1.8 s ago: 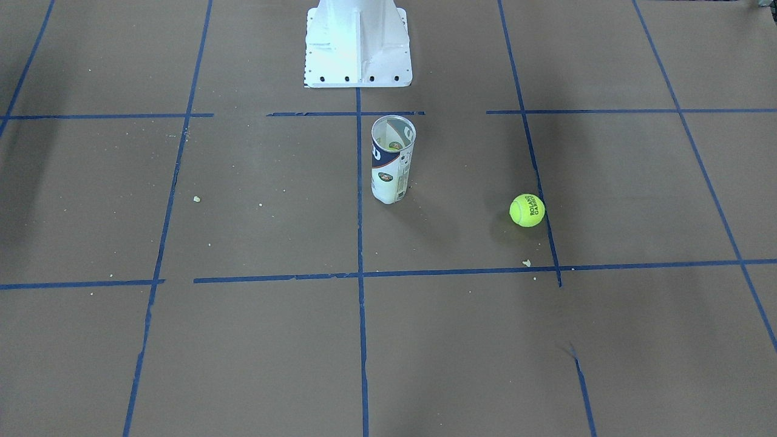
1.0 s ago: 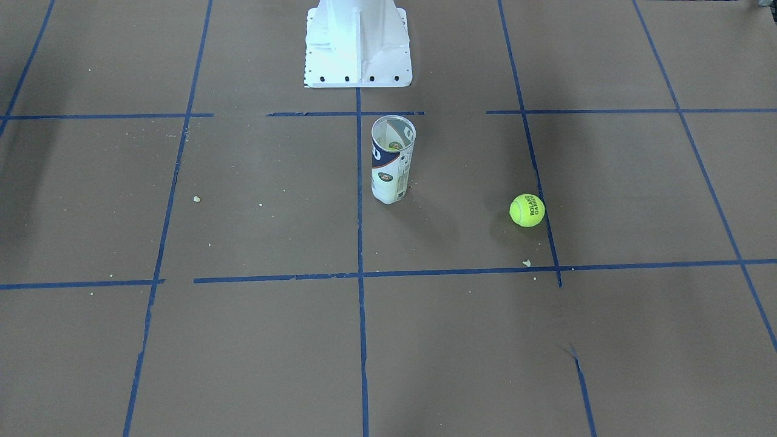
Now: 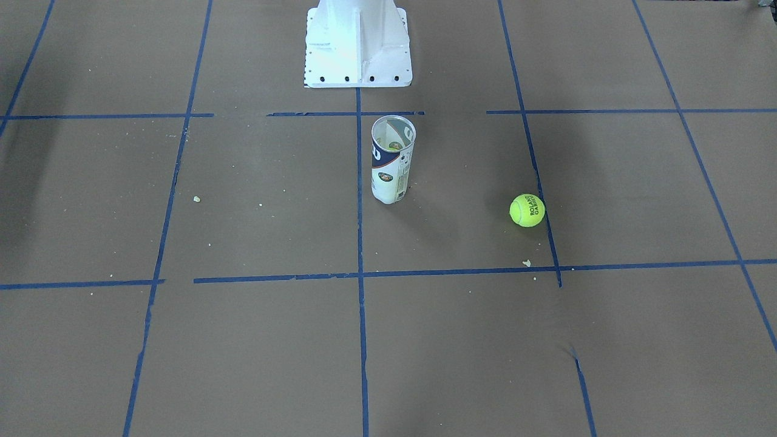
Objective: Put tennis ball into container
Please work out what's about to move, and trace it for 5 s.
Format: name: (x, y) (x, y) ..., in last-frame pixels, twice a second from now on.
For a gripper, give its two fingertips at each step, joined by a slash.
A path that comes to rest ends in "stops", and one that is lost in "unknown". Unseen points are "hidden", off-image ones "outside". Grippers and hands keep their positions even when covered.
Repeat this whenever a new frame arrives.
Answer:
yellow-green tennis ball: (527, 210) (527, 210) (527, 210) (527, 210) (527, 210) (527, 210) (527, 210) (527, 210) (527, 210) (527, 204) (527, 192)
robot's left gripper: outside outside/(733, 188) (639, 212)/(593, 212) (575, 213)/(531, 215) (563, 210)/(521, 214) (558, 210)/(517, 215) (552, 215)/(512, 219) (549, 216)/(510, 220) (547, 215)/(508, 219) (545, 215)/(507, 218) (538, 214)/(511, 216)

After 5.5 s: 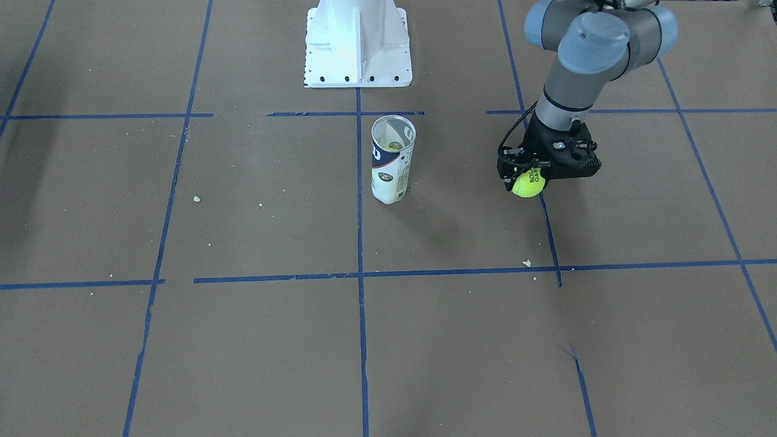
yellow-green tennis ball: (527, 180) (542, 138) (518, 121) (470, 117) (422, 114) (400, 121) (395, 134) (392, 142) stops
robot's left gripper: (540, 187)/(510, 190) (562, 148)/(530, 151) (528, 118)/(495, 123) (462, 118)/(430, 125) (427, 119)/(394, 127) (411, 124)/(379, 133) (412, 124)/(378, 134) (419, 120)/(372, 133) (430, 116)/(383, 127) (510, 136)/(461, 137) (641, 162)/(591, 157)

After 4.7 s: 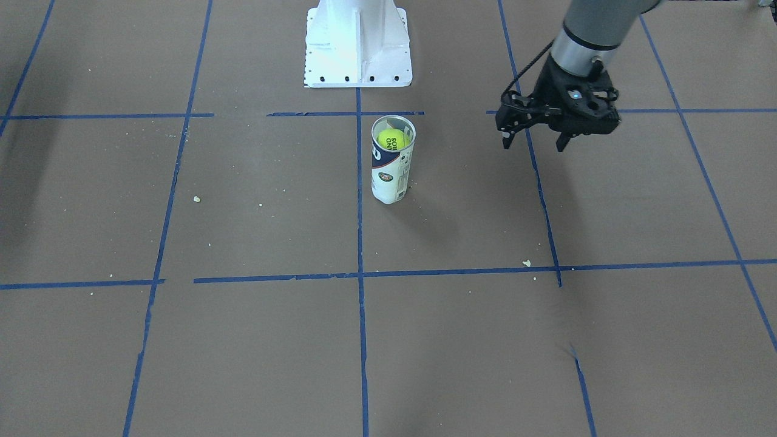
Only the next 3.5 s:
robot's left gripper: (553, 150)/(504, 148) (697, 166)/(644, 159) outside outside outside stops

